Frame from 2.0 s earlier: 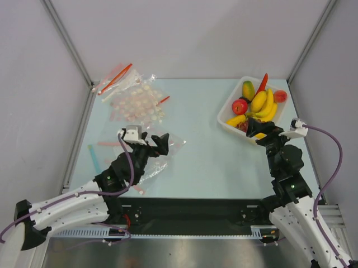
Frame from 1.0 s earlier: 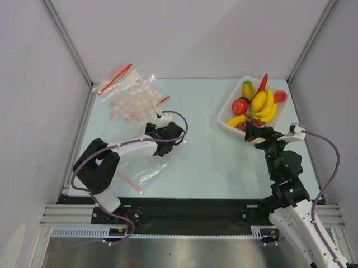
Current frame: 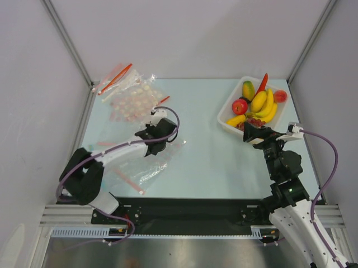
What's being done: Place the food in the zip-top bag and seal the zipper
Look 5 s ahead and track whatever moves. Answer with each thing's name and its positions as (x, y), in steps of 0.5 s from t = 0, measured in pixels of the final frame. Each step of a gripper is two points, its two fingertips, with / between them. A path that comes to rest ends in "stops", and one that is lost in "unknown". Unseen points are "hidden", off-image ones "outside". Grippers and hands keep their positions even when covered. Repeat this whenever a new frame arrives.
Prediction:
pink-dotted zip-top bag: (135, 107) (135, 107) (135, 111) (136, 119) (138, 128) (147, 134) (169, 134) (180, 139) stops
clear bag with pink zipper: (144, 159) (144, 159) (144, 159) (143, 157) (142, 157) (145, 157) (161, 155) (168, 155) (169, 155) (170, 155) (173, 157)
clear bag with blue zipper: (122, 162) (122, 162) (122, 162) (121, 162) (118, 162) (122, 161) (138, 159) (145, 160) (146, 160) (147, 160) (149, 162)
robot's left gripper: (152, 137)/(152, 137) (146, 132)/(164, 133) (141, 134)/(156, 137) (136, 134)/(150, 137) (133, 139)/(133, 139) (136, 132)/(136, 132) (155, 132)/(155, 132) (165, 139)/(165, 139) stops
robot's right gripper: (245, 122)/(261, 126) (237, 124)/(253, 125) (237, 124)/(253, 125) (237, 124)/(253, 125) (237, 124)/(253, 125) (237, 124)/(252, 125) (226, 127)/(241, 127) (209, 134)/(223, 132) (194, 143)/(210, 130) (189, 139)/(201, 124) (194, 139)/(198, 133)

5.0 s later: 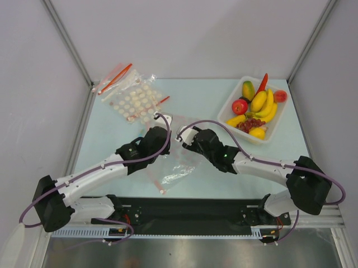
pink-dotted zip-top bag: (181, 139) (180, 139) (176, 135) (186, 141) (193, 146) (196, 148) (196, 149) (183, 153) (180, 152) (179, 149) (177, 144)
robot's left gripper: (167, 140)/(167, 140) (155, 137)/(172, 141) (151, 134)/(171, 140) (157, 133)/(175, 145) (155, 135)/(172, 147) (170, 142)/(183, 159) (177, 145)/(189, 163) (181, 148)/(191, 166) (187, 155)/(187, 155) (176, 142)/(176, 142) (167, 137)/(167, 137)
robot's right gripper: (194, 141)/(198, 133) (199, 134)/(199, 134) (199, 136)/(199, 136) (209, 133)/(209, 133) (214, 133)/(214, 133) (215, 134)/(215, 134) (212, 135)/(212, 135) (198, 149)/(198, 149) (196, 149)/(201, 141) (206, 132)/(219, 126) (200, 137)/(206, 133)

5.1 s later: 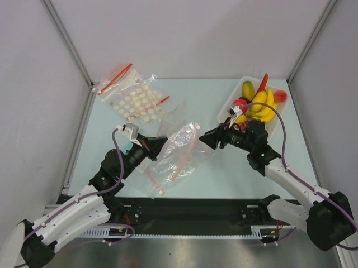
robot's right gripper: (199, 138)/(205, 133) (196, 141)/(200, 137) (196, 140)/(200, 137) (192, 144)/(196, 140) (191, 146)/(195, 141) (191, 146)/(195, 141) (191, 146)/(195, 141) (192, 144)/(196, 139) (194, 141)/(199, 136) stops

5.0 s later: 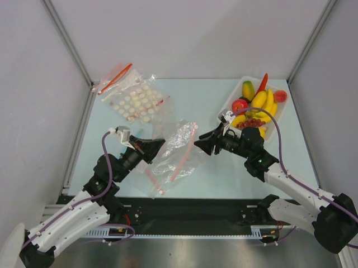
pink-dotted zip-top bag: (171, 140) (172, 141) (170, 140) (172, 141) (174, 142) (174, 142) (180, 138) (186, 136) (181, 139) (176, 140) (174, 141)
robot's left gripper: (164, 139)/(164, 139) (165, 140)/(165, 140) (163, 139)/(163, 139) (166, 140)/(166, 140) (169, 141)/(169, 141) (169, 141)/(174, 144) (158, 136)/(176, 141) (166, 139)/(181, 147) (181, 145)/(193, 155) (183, 145)/(189, 150) (183, 146)/(183, 146)
robot's right gripper: (194, 142)/(199, 137) (193, 144)/(197, 138) (194, 143)/(198, 137) (192, 144)/(196, 139) (191, 148)/(194, 142) (192, 144)/(192, 144) (199, 134)/(199, 134) (204, 132)/(204, 132) (197, 136)/(197, 136) (192, 139)/(192, 139) (191, 139)/(191, 139)

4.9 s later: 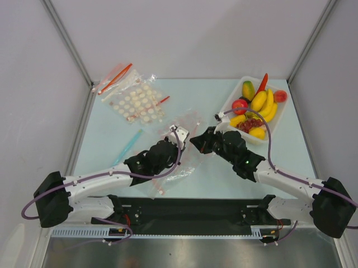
pink-dotted zip-top bag: (175, 140) (168, 143) (167, 143) (172, 142) (180, 140) (173, 140) (164, 142) stops
robot's left gripper: (184, 147)/(185, 147) (172, 141)/(172, 141) (172, 142)/(172, 142) (172, 140)/(172, 140) (171, 141)/(171, 141) (167, 136)/(167, 136) (167, 141)/(167, 141) (168, 138)/(168, 138) (174, 138)/(174, 138) stops
robot's right gripper: (191, 139)/(191, 139) (190, 140)/(190, 140) (185, 141)/(191, 139) (184, 143)/(189, 142) (208, 131)/(208, 131) (198, 137)/(198, 137) (192, 142)/(192, 142) (191, 139)/(198, 140) (193, 132)/(206, 132) (218, 121)/(234, 126) (239, 102)/(254, 113)

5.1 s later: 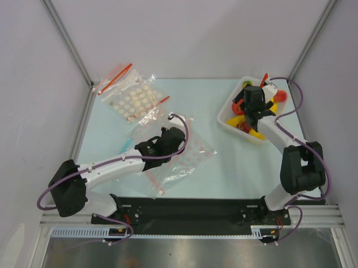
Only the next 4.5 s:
pink-dotted zip-top bag: (163, 139) (164, 139) (164, 139) (166, 140) (165, 140) (166, 141) (167, 143) stops
red apple: (239, 107) (239, 108) (239, 110) (227, 109) (195, 129) (187, 137) (178, 142) (167, 149) (161, 151) (161, 151)
robot's right gripper: (240, 98)/(254, 109) (236, 102)/(248, 113) (237, 106)/(246, 113) (226, 109)/(235, 113) (194, 134)/(203, 129) (184, 141)/(194, 135) (183, 143)/(192, 138) (182, 142)/(195, 135) (222, 115)/(237, 117) (235, 117)/(247, 128)

